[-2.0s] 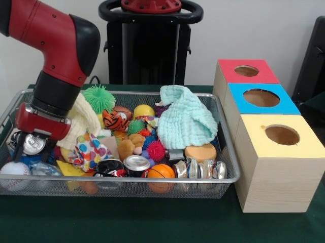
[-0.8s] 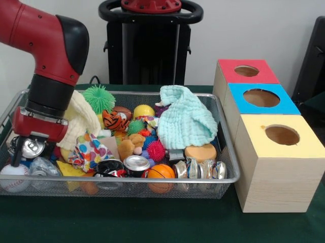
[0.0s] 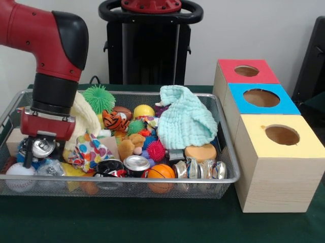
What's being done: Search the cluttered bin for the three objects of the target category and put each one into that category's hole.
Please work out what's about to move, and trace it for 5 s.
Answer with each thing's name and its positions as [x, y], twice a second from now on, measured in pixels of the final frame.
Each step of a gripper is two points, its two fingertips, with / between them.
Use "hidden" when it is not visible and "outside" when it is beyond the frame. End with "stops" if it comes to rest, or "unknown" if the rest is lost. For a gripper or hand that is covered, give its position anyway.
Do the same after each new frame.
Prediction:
crushed clear plastic bottle: [51, 174] [68, 170] [70, 169] [70, 169] [73, 168] [73, 168] [70, 127] [98, 84] [185, 66] [209, 71] [211, 80]
crushed black and silver can: [38, 147] [49, 153] stops
gripper: [49, 170]/[28, 168] [72, 178]/[51, 177] [75, 179]/[54, 179] [75, 179]/[54, 179] [73, 180]/[60, 179] [73, 180]/[60, 179] [74, 143]/[60, 143] [90, 91]/[76, 90] [185, 78]/[172, 79] [219, 80]/[207, 81] [205, 89]/[193, 90]

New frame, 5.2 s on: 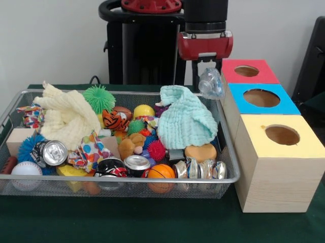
crushed clear plastic bottle: [211, 84] [244, 80] [254, 87] [256, 91] [256, 91] [256, 92] [256, 92] [258, 93] [259, 94] [256, 92] hidden
gripper: [211, 91]/[200, 92] [242, 88]/[230, 89] [253, 95]/[242, 96] [252, 97]/[242, 97] [253, 97]/[242, 98] [253, 98]/[242, 98] [252, 99]/[242, 98] [256, 100]/[242, 98] [259, 101]/[241, 98] [259, 100]/[241, 97] [255, 74]/[235, 72]

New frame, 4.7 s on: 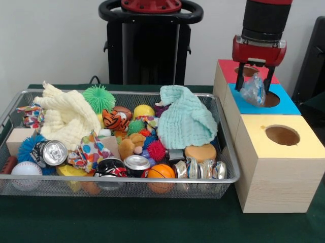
gripper: [257, 94]/[239, 92] [258, 67]/[238, 65] [263, 68]/[243, 67] [238, 72]/[219, 70] [163, 65]/[143, 61] [124, 95]/[104, 90] [124, 120]/[104, 115] [143, 122]/[123, 118] [154, 114]/[132, 110] [159, 118]/[138, 115] [190, 125]/[171, 123]

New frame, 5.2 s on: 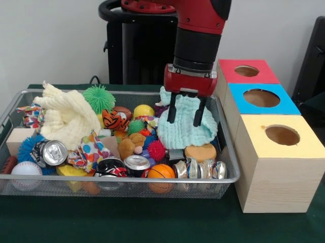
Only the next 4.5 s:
gripper: [191, 125]/[172, 122] [152, 124]/[150, 124] [138, 126]/[138, 126] [137, 120]/[132, 119] [146, 118]/[128, 112] [160, 118]/[142, 113] [176, 123]/[158, 118] [169, 131]/[153, 127] [175, 137]/[159, 132] [184, 139]/[168, 135]

